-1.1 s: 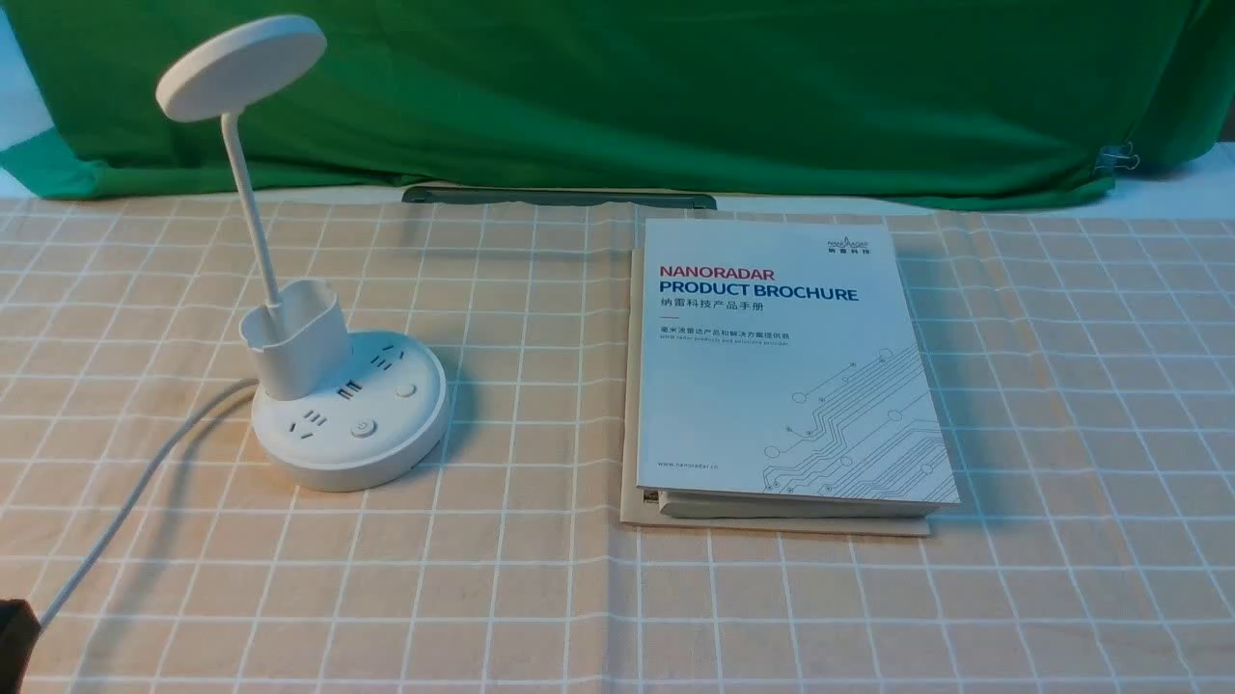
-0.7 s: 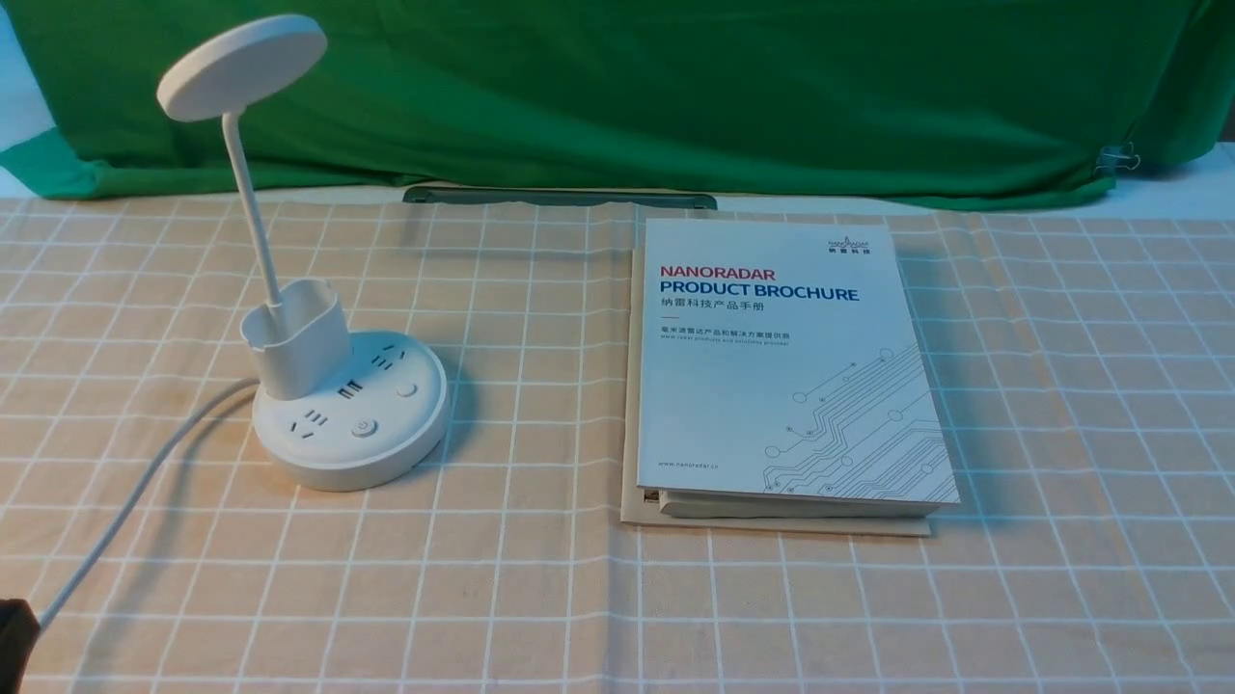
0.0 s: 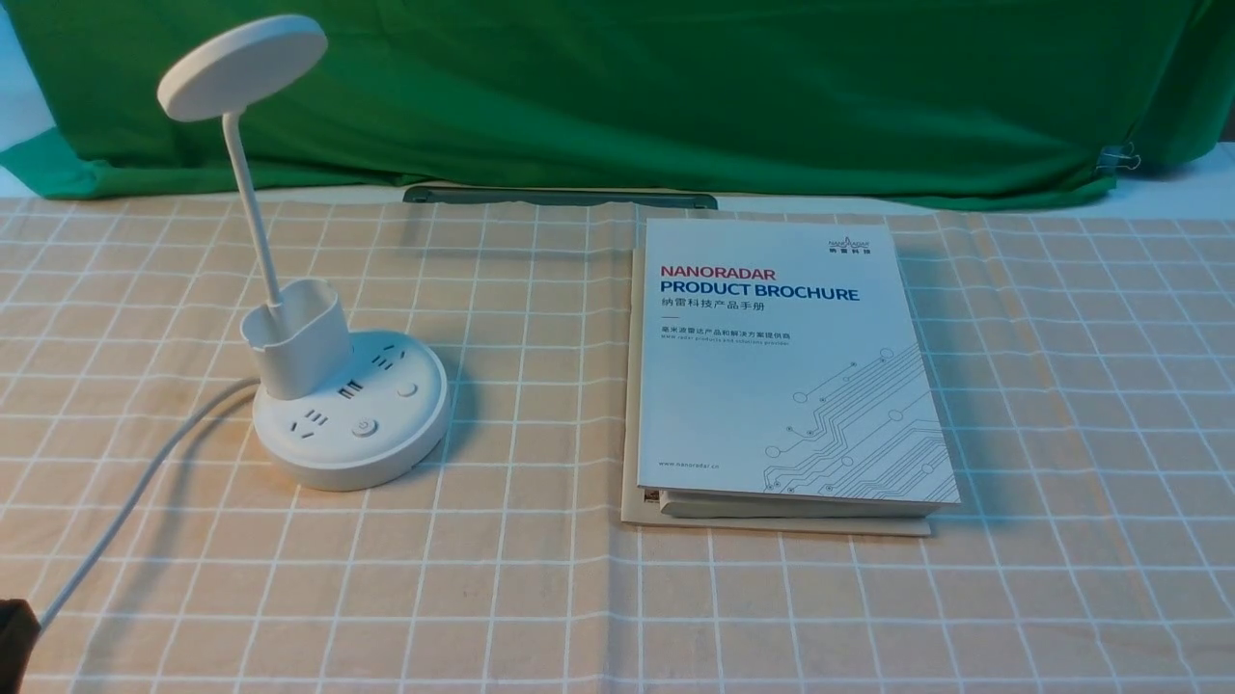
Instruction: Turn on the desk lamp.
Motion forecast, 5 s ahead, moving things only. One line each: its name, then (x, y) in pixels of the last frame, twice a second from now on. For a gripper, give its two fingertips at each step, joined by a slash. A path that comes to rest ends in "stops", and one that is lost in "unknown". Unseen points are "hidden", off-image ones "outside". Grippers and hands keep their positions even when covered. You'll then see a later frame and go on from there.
robot's left gripper: outside outside outside (119, 318)/(123, 317) (449, 491)/(451, 491) (470, 378)/(473, 378) (440, 369)/(443, 370) (437, 381)/(440, 382) (443, 393)/(446, 393) (503, 402)/(506, 403) (373, 457)/(377, 459)

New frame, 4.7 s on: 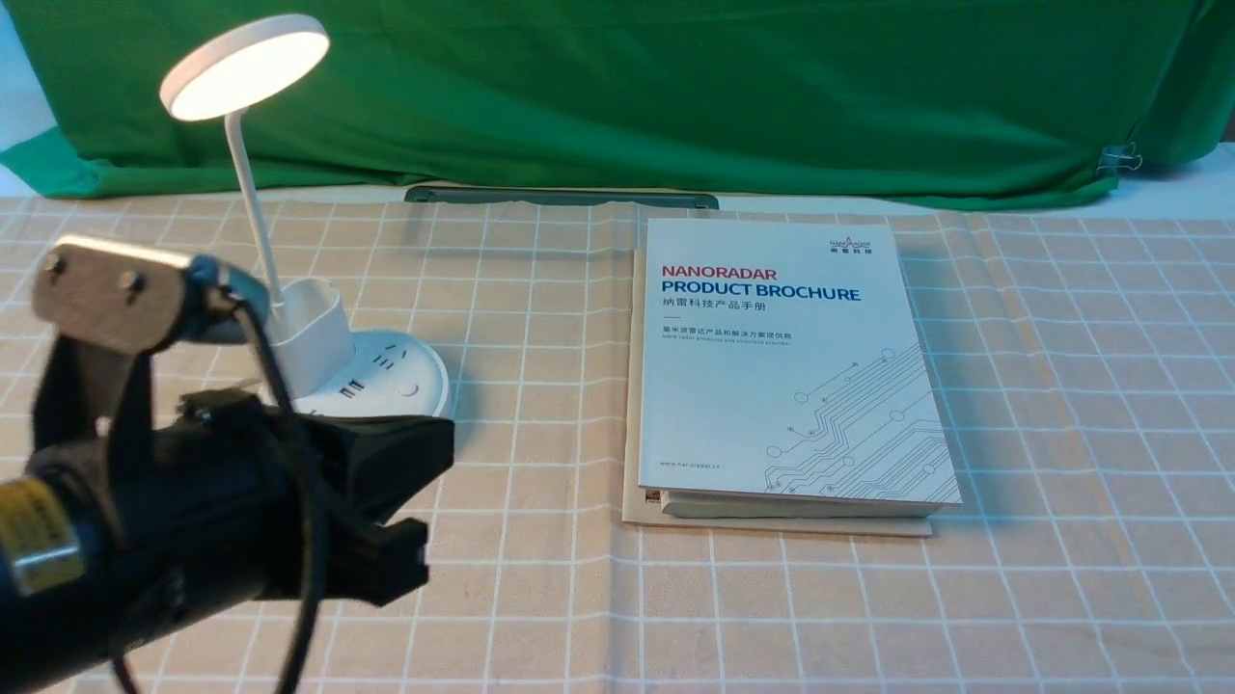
robot's left gripper: (448, 443)/(451, 444) (303, 440)/(307, 443) outside (23, 627)/(27, 628) stops

